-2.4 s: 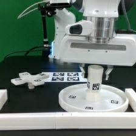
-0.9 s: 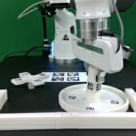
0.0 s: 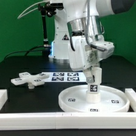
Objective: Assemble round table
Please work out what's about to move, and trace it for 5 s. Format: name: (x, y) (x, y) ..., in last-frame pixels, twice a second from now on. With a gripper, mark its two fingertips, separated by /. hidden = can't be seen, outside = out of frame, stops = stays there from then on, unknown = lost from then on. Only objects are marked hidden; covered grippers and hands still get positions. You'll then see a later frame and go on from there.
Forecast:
gripper: (96, 79)/(92, 82) (95, 78)/(94, 84) (92, 79)/(99, 83) (89, 80)/(105, 82) (87, 80)/(110, 80) (87, 81)/(111, 79) (86, 82)/(107, 78) (88, 83)/(103, 78) (93, 84)/(97, 78) (100, 84)/(93, 78) (102, 86)/(89, 80)

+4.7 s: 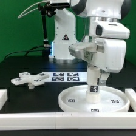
white cylindrical table leg: (95, 84) (94, 84) (94, 84) (93, 83) (91, 84) (91, 83) (92, 83) (93, 83) (94, 83) (94, 83) (95, 84)
white round tabletop: (94, 102) (94, 102) (94, 102) (93, 102) (91, 102) (91, 101) (91, 100) (92, 100) (93, 100) (94, 101) (94, 102)
gripper: (101, 85)/(92, 79) (102, 86)/(87, 80) (98, 85)/(89, 81) (93, 85)/(91, 80) (90, 84)/(93, 80) (83, 84)/(94, 81) (84, 82)/(98, 81) (85, 82)/(99, 83) (88, 81)/(102, 83) (91, 80)/(100, 85) (95, 81)/(97, 86)

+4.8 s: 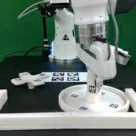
white cylindrical table leg: (94, 84) (95, 84) (94, 85) (94, 86) (94, 86) stops
gripper: (93, 80)/(99, 86) (96, 81)/(96, 86) (99, 81)/(93, 86) (100, 78)/(96, 86) (97, 78)/(102, 85) (92, 78)/(108, 83) (88, 80)/(111, 81) (85, 82)/(110, 80) (84, 84)/(106, 79) (86, 85)/(103, 79) (93, 86)/(100, 79)

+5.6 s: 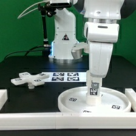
gripper: (95, 87)/(94, 79) (94, 86)/(93, 81) (89, 85)/(95, 80) (88, 84)/(98, 81) (86, 83)/(100, 82) (88, 82)/(102, 84) (89, 81)/(102, 84) (92, 81)/(99, 86) (93, 80)/(100, 87) (98, 76)/(113, 83) (98, 74)/(115, 82)

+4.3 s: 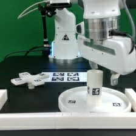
gripper: (97, 77)/(110, 84) (98, 76)/(113, 83) (99, 74)/(119, 81) (95, 76)/(118, 79) (86, 77)/(107, 75) (70, 74)/(92, 72) (51, 70)/(72, 69) (45, 70)/(66, 70) (29, 68)/(49, 68) (27, 68)/(46, 69) (16, 70)/(36, 71)

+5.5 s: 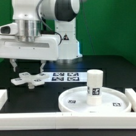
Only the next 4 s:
white cross-shaped table base: (30, 79) (30, 79) (30, 79) (30, 79) (30, 79) (31, 79) (31, 79) (31, 79) (39, 75)
gripper: (18, 72)/(37, 73) (19, 75)/(39, 76) (21, 75)/(40, 76) (21, 76)/(40, 78) (21, 77)/(40, 78) (21, 78)/(40, 79) (21, 78)/(40, 80) (24, 79)/(37, 79) (28, 77)/(41, 77)

